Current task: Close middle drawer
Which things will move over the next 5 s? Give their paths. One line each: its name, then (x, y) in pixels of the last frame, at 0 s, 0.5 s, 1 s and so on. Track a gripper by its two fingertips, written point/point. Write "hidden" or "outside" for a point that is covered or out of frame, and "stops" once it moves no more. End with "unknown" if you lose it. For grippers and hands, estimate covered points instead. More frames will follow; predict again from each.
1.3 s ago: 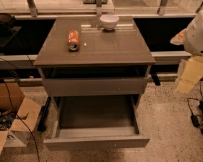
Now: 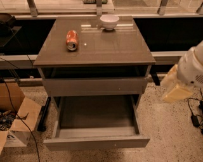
gray wooden drawer: (96, 121) (96, 121) (96, 121) (96, 121) (96, 121) (96, 121) (96, 121) (96, 121) (96, 121) (96, 117) (96, 113)
robot gripper: (162, 99)/(161, 84) (162, 95)/(161, 88) (159, 100)/(158, 97) (151, 115)/(150, 111) (143, 132)/(142, 128) (136, 137)/(135, 133) (129, 141)/(129, 138) (122, 147)/(122, 145) (117, 153)/(116, 150) (115, 150)/(115, 147) (114, 146)/(113, 144)

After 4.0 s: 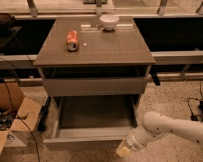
gray wooden drawer: (96, 121) (96, 117) (96, 113) (96, 110) (96, 109) (96, 107) (96, 104) (96, 102) (96, 100) (96, 99) (96, 96)
robot gripper: (117, 153)/(116, 150) (115, 150)/(115, 147) (114, 146)/(113, 144) (112, 143)/(112, 141) (112, 137)/(111, 135) (111, 132)/(111, 130) (111, 129)/(111, 127) (111, 124)/(111, 122) (110, 122)/(111, 119) (109, 128)/(111, 116) (110, 134)/(116, 110)

